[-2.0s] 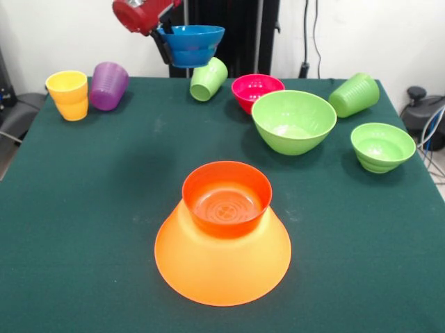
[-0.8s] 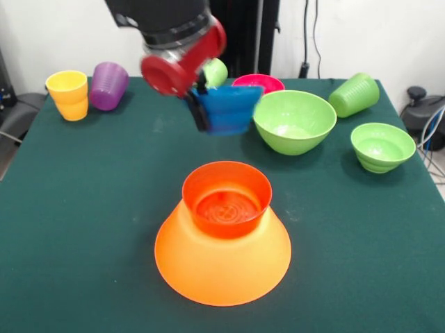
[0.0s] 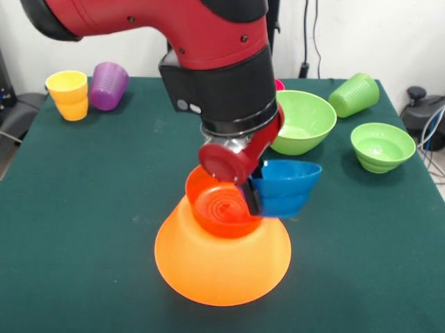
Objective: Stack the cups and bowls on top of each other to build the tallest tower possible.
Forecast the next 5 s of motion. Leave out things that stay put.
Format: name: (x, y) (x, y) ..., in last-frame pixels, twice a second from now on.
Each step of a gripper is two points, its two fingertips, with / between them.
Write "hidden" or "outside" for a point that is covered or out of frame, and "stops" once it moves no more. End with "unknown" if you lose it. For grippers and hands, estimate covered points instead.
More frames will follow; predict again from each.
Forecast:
blue bowl: (280, 187) (256, 196) (244, 147) (235, 107) (216, 123) (216, 151) (220, 165) (219, 162) (216, 155) (218, 155) (213, 161)
small red-orange bowl: (229, 197) (238, 191) (238, 191) (238, 191) (238, 191) (238, 191) (238, 191) (238, 191) (238, 191) (233, 191) (220, 178)
gripper: (262, 209)/(262, 209) (236, 214)/(236, 214) (225, 163)/(225, 163) (216, 117)/(216, 117) (193, 134)/(193, 134) (193, 167)/(193, 167) (201, 182)/(201, 182) (200, 172)/(200, 172) (194, 167)/(194, 167) (196, 167)/(196, 167) (191, 174)/(191, 174)

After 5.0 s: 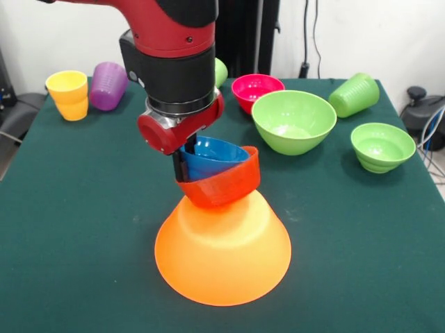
blue bowl: (212, 162) (209, 163) (211, 167) (216, 163) (217, 162) (218, 162) (224, 164) (226, 165) (219, 169) (220, 173) (219, 175)
small red-orange bowl: (219, 177) (216, 178) (219, 181) (219, 184) (220, 184) (219, 183) (217, 183) (216, 184) stops
gripper: (189, 175)/(189, 175) (186, 177)/(186, 177) (188, 178)/(188, 178) (194, 173)/(194, 173) (195, 174)/(195, 174) (196, 174)/(196, 174) (205, 176)/(205, 176) (206, 176)/(206, 176) (216, 168)/(196, 184) stops

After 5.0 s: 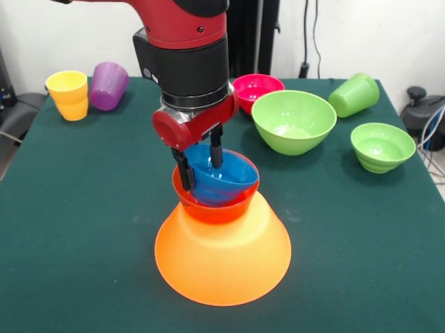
gripper: (217, 168)/(197, 184) (210, 169)/(188, 184) (203, 173)/(178, 184) (219, 168)/(194, 178) (198, 156)/(171, 168) (121, 143)/(89, 157) (86, 165)/(54, 182) (114, 159)/(87, 177) (121, 115)/(94, 132) (124, 73)/(97, 87) (149, 67)/(126, 82)

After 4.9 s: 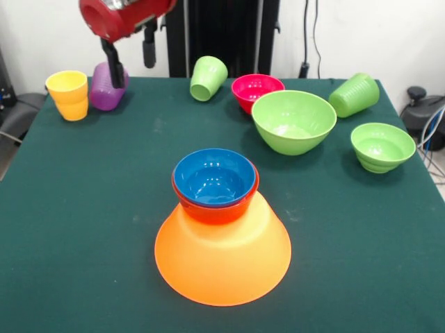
gripper: (150, 67)/(128, 82) (179, 90)/(159, 105) (226, 86)/(208, 101) (268, 73)/(251, 87) (276, 92)/(259, 104) (273, 107)/(256, 119) (271, 113)/(255, 126) (272, 119)/(257, 132) (266, 120)/(252, 133) (260, 127)/(260, 127) (260, 127)/(260, 127)

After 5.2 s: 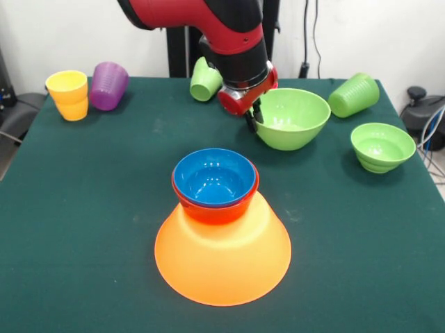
large green bowl: (288, 118) (273, 86) (257, 56) (237, 92) (228, 112) (219, 108) (213, 104) (204, 104) (197, 113) (193, 132) (196, 148)
gripper: (260, 126)/(260, 126) (246, 91)/(246, 91) (227, 62)/(227, 62) (208, 93)/(208, 93) (193, 122)/(193, 122) (185, 102)/(185, 102) (174, 91)/(174, 91) (166, 91)/(166, 91) (155, 97)/(155, 97) (151, 121)/(151, 121) (157, 135)/(157, 135)

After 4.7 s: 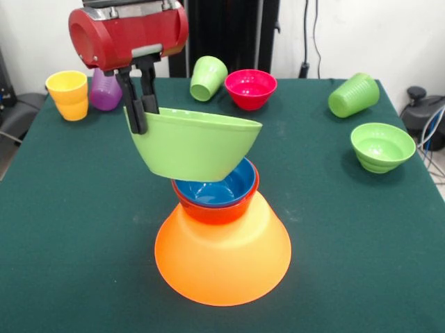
blue bowl: (214, 180) (214, 180) (214, 180) (214, 180) (214, 180) (214, 180) (222, 174) stops
small red-orange bowl: (216, 187) (216, 187) (216, 187) (216, 187) (216, 187) (216, 187) (221, 182) stops
large green bowl: (191, 142) (199, 152) (213, 153) (219, 153) (217, 153) (214, 154) (225, 150) (227, 147) (226, 146) stops
gripper: (152, 127)/(152, 127) (161, 141)/(161, 141) (178, 144)/(178, 144) (188, 144)/(188, 144) (184, 144)/(184, 144) (182, 146)/(182, 146) (190, 152)/(190, 152) (190, 151)/(190, 151) (184, 149)/(184, 149) (183, 155)/(183, 155) (183, 165)/(183, 165)

